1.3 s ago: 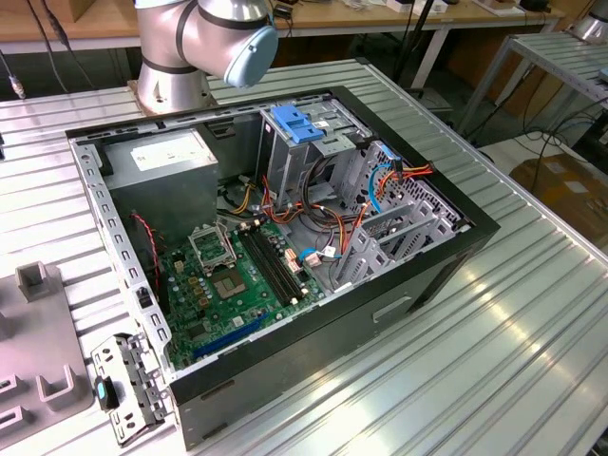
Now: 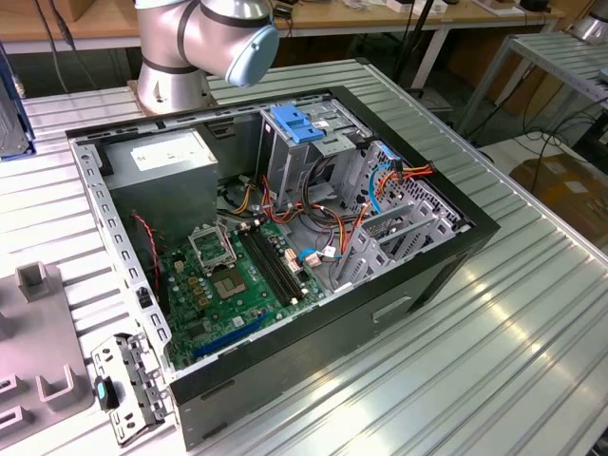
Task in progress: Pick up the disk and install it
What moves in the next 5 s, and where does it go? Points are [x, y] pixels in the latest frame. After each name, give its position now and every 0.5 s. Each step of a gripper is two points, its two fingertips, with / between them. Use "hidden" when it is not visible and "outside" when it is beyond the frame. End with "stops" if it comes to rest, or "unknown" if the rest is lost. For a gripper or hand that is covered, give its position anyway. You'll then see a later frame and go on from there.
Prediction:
hard disk in blue caddy: [0, 67] [0, 66] [0, 64] [0, 63] [0, 61] [4, 60] [12, 58] [19, 57] [32, 57] [39, 59] [44, 64]

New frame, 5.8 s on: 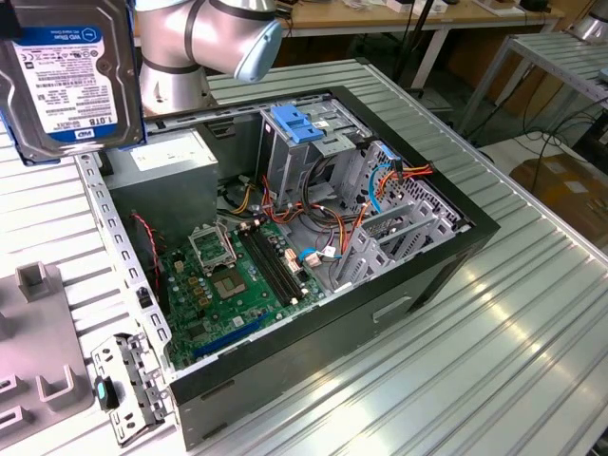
hard disk in blue caddy: [63, 65] [85, 63] [106, 61] [127, 59] [144, 58] [164, 57] [184, 55] [201, 53] [207, 53] [212, 54] [213, 56]
gripper: [5, 22]/[9, 38] [33, 21]/[39, 36] [58, 20]/[65, 35] [86, 19]/[93, 34] [106, 19]/[114, 33] [126, 18]/[135, 32] [148, 18]/[158, 31] [166, 17]/[177, 30] [177, 17]/[188, 30] stops

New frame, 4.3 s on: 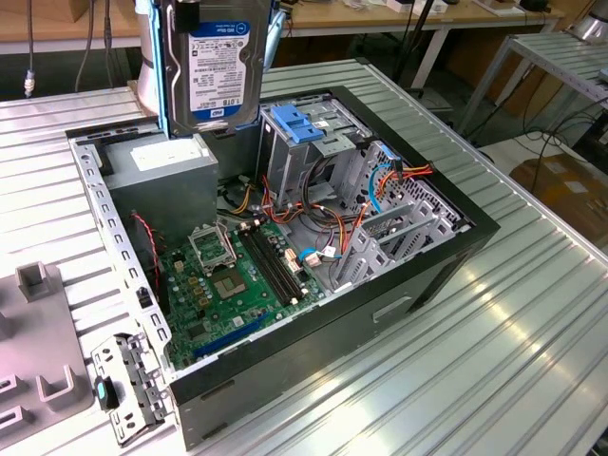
hard disk in blue caddy: [211, 53] [212, 55] [214, 57] [215, 58] [217, 60] [220, 64] [223, 67] [225, 69] [228, 72] [230, 75] [233, 77]
gripper: [178, 17]/[189, 30] [179, 18]/[189, 31] [180, 20]/[191, 33] [182, 22]/[193, 35] [184, 24]/[195, 38] [187, 28]/[199, 42] [189, 31]/[201, 45] [191, 33]/[203, 48] [194, 37]/[207, 52] [197, 40]/[209, 55] [200, 44]/[212, 59]

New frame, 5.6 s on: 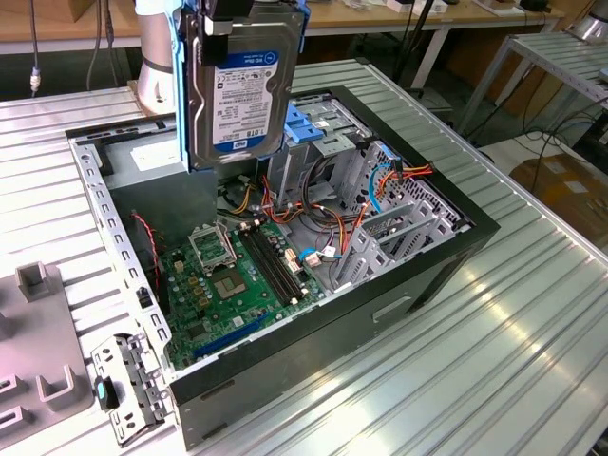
hard disk in blue caddy: [236, 81] [239, 85] [241, 87] [242, 88] [242, 88] [244, 90] [245, 93] [247, 95] [250, 99] [257, 107] [263, 115]
gripper: [203, 48]/[216, 63] [205, 51]/[219, 66] [207, 52]/[220, 68] [207, 53]/[220, 69] [207, 53]/[221, 69] [207, 53]/[221, 69] [209, 55]/[223, 71] [212, 59]/[226, 76] [216, 64]/[230, 80] [221, 71]/[236, 88] [230, 82]/[245, 100]

